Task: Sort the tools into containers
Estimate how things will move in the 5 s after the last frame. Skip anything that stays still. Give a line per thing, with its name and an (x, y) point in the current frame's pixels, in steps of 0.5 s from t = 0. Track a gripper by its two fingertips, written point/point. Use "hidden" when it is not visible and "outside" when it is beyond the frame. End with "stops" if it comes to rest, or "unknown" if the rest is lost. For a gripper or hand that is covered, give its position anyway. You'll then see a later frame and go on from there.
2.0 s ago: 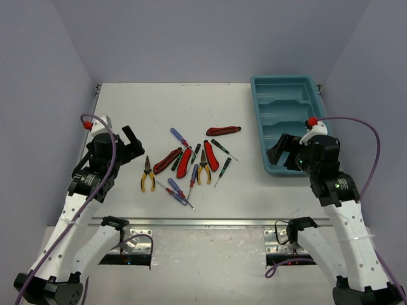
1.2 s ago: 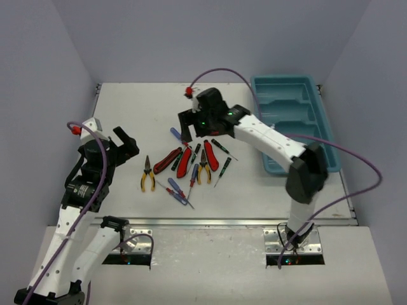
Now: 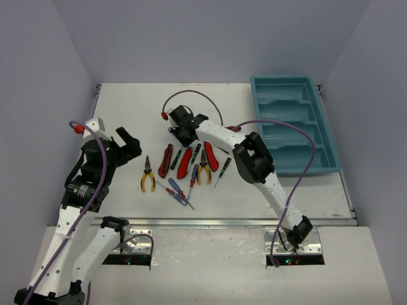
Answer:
blue-handled screwdriver: (181, 139) (209, 109) (261, 84) (281, 84) (286, 89) (285, 96) stops
robot's left gripper: (115, 150)/(137, 141) (115, 150)/(137, 141) (115, 150)/(138, 141) (117, 150)/(139, 142) (118, 150)/(141, 142) (117, 150)/(139, 142) (107, 151)/(130, 140) stops
robot's right gripper: (185, 144)/(185, 143) (193, 128)/(193, 127) (269, 88)/(270, 88) (274, 86)/(274, 86) (283, 80)/(286, 91) (264, 69)/(274, 85) (187, 149)/(208, 143) (174, 195)/(179, 190) (171, 201)/(176, 196) (168, 197)/(173, 191) (171, 199)/(176, 193)

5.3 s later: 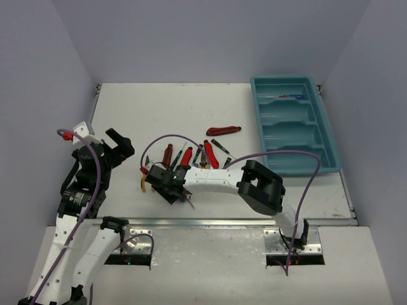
blue-handled screwdriver: (172, 191) (171, 190) (185, 146) (219, 120) (260, 104) (281, 96) stops
robot's right gripper: (171, 197)/(176, 191) (174, 192)/(175, 191) (175, 176)/(177, 175) (283, 93)/(284, 95) (282, 85)/(283, 89) (273, 67)/(283, 81) (203, 140)/(213, 138) (190, 179)/(195, 177) (191, 182)/(195, 181) (192, 185)/(195, 185) (194, 184)/(194, 184)

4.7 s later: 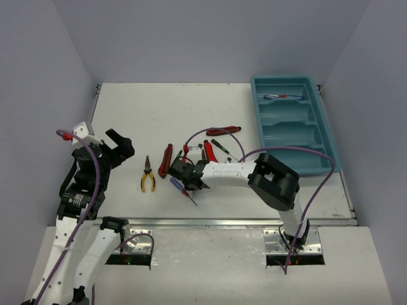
blue-handled screwdriver: (194, 179) (194, 171) (195, 164) hidden hidden (286, 95) stops
blue-handled screwdriver: (182, 190) (183, 190) (183, 190) (183, 190) (183, 190) (183, 190) (183, 190) (183, 190) (189, 166) (215, 137) (279, 93)
robot's right gripper: (192, 185)/(194, 185) (193, 181)/(194, 181) (208, 141)/(209, 141) (278, 82)/(278, 82) (285, 85)/(287, 92) (265, 71)/(273, 83) (171, 165)/(181, 157) (179, 193)/(186, 185) (182, 192)/(183, 191) (247, 90)/(248, 90) (282, 91)/(282, 92)

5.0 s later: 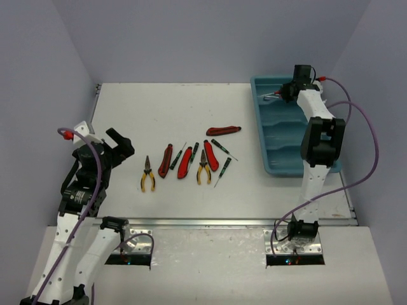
small black-green screwdriver: (223, 171) (223, 171) (223, 171) (223, 171) (223, 171) (223, 171) (224, 173) (224, 175) (230, 169) (269, 116) (281, 114)
robot's right gripper: (282, 90)/(282, 92) (284, 78)/(285, 92) (262, 62)/(271, 79) (217, 128)/(238, 131) (215, 165)/(234, 169) (220, 166)/(235, 172) (227, 161)/(239, 166) (225, 164)/(229, 166) (227, 166)/(229, 167) (285, 104)/(286, 105) (295, 110)/(296, 114)

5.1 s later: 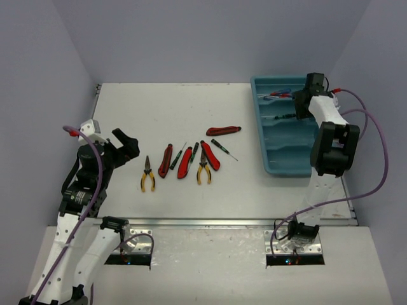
small black-green screwdriver: (223, 149) (223, 149) (223, 149) (223, 149) (226, 142) (293, 101) (287, 117) stops
robot's left gripper: (114, 149)/(136, 140) (114, 149)/(136, 141) (114, 149)/(137, 141) (114, 149)/(137, 141) (114, 149)/(136, 141) (114, 149)/(136, 141) (114, 149)/(136, 141) (114, 149)/(136, 141) (132, 150)/(153, 145) (167, 147)/(180, 148) (171, 155)/(178, 156)
robot's right gripper: (295, 101)/(297, 114) (270, 87)/(281, 97) (214, 133)/(224, 127) (217, 148)/(222, 145) (222, 145)/(222, 145) (303, 98)/(303, 98) (298, 104)/(298, 114) (275, 86)/(282, 101) (220, 142)/(235, 143) (238, 159)/(254, 158) (240, 166)/(256, 164)

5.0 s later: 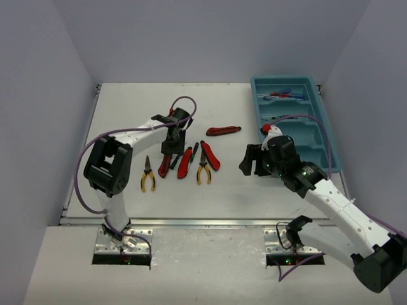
small black-green screwdriver: (177, 157) (177, 157) (178, 156) (182, 139) (201, 137) (203, 139) (255, 125) (284, 117) (282, 118) hidden (280, 118)
robot's left gripper: (171, 155)/(178, 156) (174, 160)/(179, 160) (176, 162)/(177, 162) (185, 142)/(186, 142) (203, 144)/(204, 144) (198, 147)/(209, 144) (148, 132)/(170, 124) (141, 148)/(165, 143) (146, 149)/(170, 146) (175, 155)/(195, 156) (200, 140)/(205, 141)
robot's right gripper: (240, 166)/(256, 164) (237, 165)/(252, 164) (236, 165)/(251, 163) (209, 167)/(217, 164) (200, 162)/(203, 160) (199, 158)/(200, 157) (260, 128)/(261, 130) (289, 104)/(290, 106) (282, 95)/(283, 107) (266, 85)/(273, 96) (249, 141)/(257, 148)

